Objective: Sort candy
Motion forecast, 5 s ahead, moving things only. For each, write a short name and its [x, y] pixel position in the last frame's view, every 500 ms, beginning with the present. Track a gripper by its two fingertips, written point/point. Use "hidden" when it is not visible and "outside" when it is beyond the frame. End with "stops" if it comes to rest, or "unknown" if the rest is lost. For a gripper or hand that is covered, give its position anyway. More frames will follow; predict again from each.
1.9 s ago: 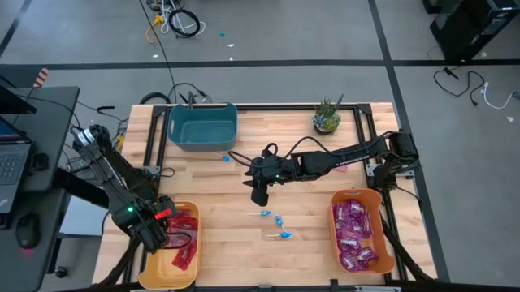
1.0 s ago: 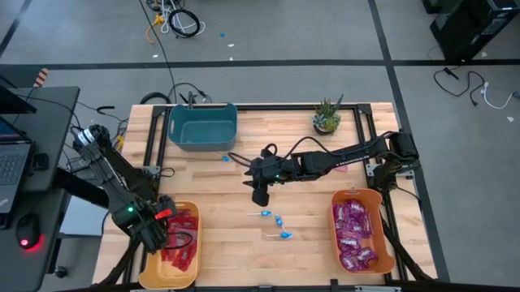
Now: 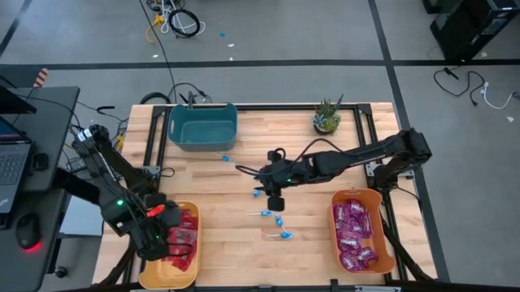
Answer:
red candy packet: hidden hidden [335, 163] [335, 163] [335, 163] [335, 163] [335, 162] [333, 161] [321, 162] [289, 167] [272, 186]
robot's left gripper: [172, 228]/[172, 233] [194, 205]/[194, 210] [203, 180]/[203, 185] [205, 167]/[205, 172] [209, 158]/[209, 163] [213, 157]/[213, 162] [213, 161]/[213, 165] [214, 161]/[214, 165] [214, 163]/[214, 167] [223, 179]/[222, 183] [236, 195]/[234, 200]
robot's right gripper: [255, 189]/[255, 181] [278, 173]/[279, 164] [302, 158]/[307, 151] [316, 153]/[322, 148] [319, 159]/[325, 155] [318, 158]/[323, 155] [321, 158]/[326, 156] [321, 158]/[321, 158] [308, 160]/[308, 160] [278, 164]/[278, 164] [271, 187]/[271, 187]

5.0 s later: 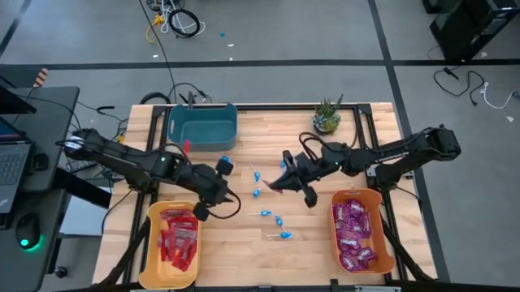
red candy packet: [272, 186] [277, 203] [276, 214] [263, 215] [259, 214] [256, 210] [252, 205] [249, 205] [233, 204] [218, 202] [197, 200]
robot's left gripper: [236, 195]/[234, 200] [253, 194]/[252, 199] [252, 196]/[251, 201] [252, 198]/[249, 205] [248, 207]/[243, 215] [249, 203]/[245, 211] [252, 198]/[249, 203] [251, 199]/[251, 199] [237, 202]/[236, 202] [214, 201]/[213, 201] [190, 200]/[190, 201]
robot's right gripper: [271, 187]/[271, 187] [287, 209]/[287, 209] [287, 218]/[287, 218] [270, 219]/[270, 219] [269, 217]/[269, 217] [264, 213]/[264, 213] [259, 210]/[259, 210] [256, 212]/[255, 209] [255, 212]/[249, 200] [249, 200]/[246, 190] [249, 197]/[246, 187]

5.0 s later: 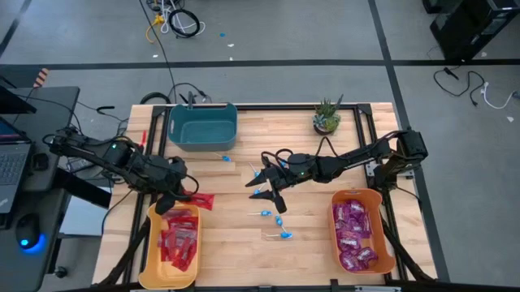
red candy packet: [197, 200] [180, 205] [175, 208] [177, 217] [183, 228] [185, 233] stops
robot's left gripper: [190, 200]/[190, 201] [172, 205]/[172, 206] [166, 205]/[166, 205] [166, 203]/[167, 206] [168, 201]/[169, 203] [186, 189]/[186, 191] [194, 177]/[194, 180] [196, 173]/[196, 176] stops
robot's right gripper: [249, 197]/[246, 187] [249, 200]/[246, 190] [249, 200]/[246, 189] [249, 200]/[246, 189] [247, 194]/[246, 184] [244, 178]/[246, 169] [248, 165]/[251, 156] [243, 164]/[247, 156] [244, 167]/[249, 160] [250, 170]/[255, 164] [252, 171]/[256, 165]

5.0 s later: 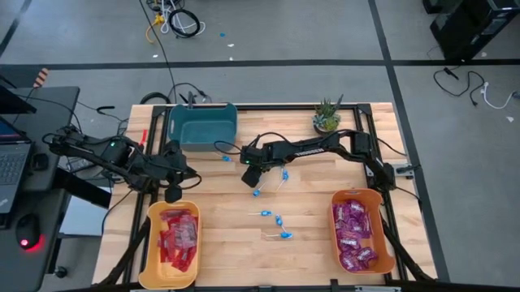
blue lollipop: hidden hidden hidden hidden hidden hidden hidden [225, 188] [227, 178] [207, 143] [192, 133]
robot's left gripper: [197, 172]/[197, 176] [197, 169]/[197, 173] [206, 170]/[206, 174] [213, 180]/[213, 184] [215, 182]/[216, 189] [218, 185]/[218, 191] [218, 190]/[218, 191] [217, 190]/[217, 190] [217, 181]/[217, 181] [198, 148]/[198, 148] [184, 138]/[184, 138]
robot's right gripper: [252, 171]/[256, 165] [254, 169]/[255, 168] [252, 171]/[252, 171] [228, 182]/[228, 182] [218, 186]/[218, 186] [217, 188]/[217, 188] [217, 189]/[217, 189] [221, 192]/[221, 187] [247, 179]/[249, 171] [251, 174]/[254, 166] [249, 173]/[252, 166]

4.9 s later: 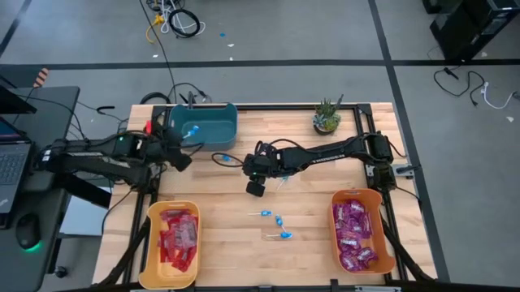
blue lollipop: [190, 133] [196, 133] hidden hidden hidden [199, 140] stops
robot's left gripper: [183, 138]/[183, 138] [192, 135]/[192, 135] [194, 134]/[194, 134] [195, 132]/[196, 133] [196, 128]/[197, 131] [202, 122]/[203, 125] [199, 109]/[200, 112] [195, 109]/[197, 113] [196, 111]/[197, 115] [199, 117]/[200, 120] [199, 117]/[200, 120]
robot's right gripper: [250, 174]/[253, 166] [248, 173]/[251, 166] [248, 173]/[251, 166] [248, 173]/[251, 166] [241, 173]/[243, 166] [232, 171]/[234, 163] [225, 164]/[227, 156] stops

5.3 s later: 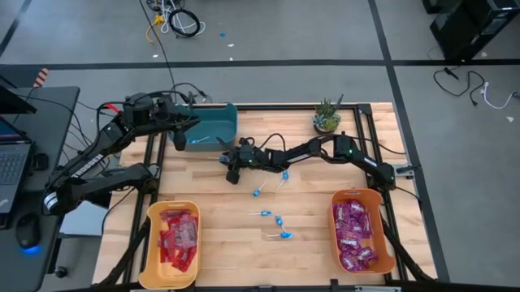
robot's left gripper: [199, 117]/[200, 120] [199, 116]/[200, 120] [199, 114]/[201, 118] [199, 114]/[200, 118] [199, 115]/[200, 118] [200, 117]/[201, 120] [200, 117]/[201, 121] [200, 118]/[201, 121] [200, 118]/[201, 122] [203, 126]/[203, 130] [203, 142]/[203, 146]
robot's right gripper: [220, 160]/[223, 154] [220, 161]/[222, 154] [221, 164]/[224, 158] [222, 171]/[224, 165] [220, 165]/[223, 159] [214, 165]/[219, 157] [218, 166]/[223, 159] [221, 165]/[224, 161] [221, 169]/[222, 166] [223, 180]/[224, 177] [234, 179]/[234, 176]

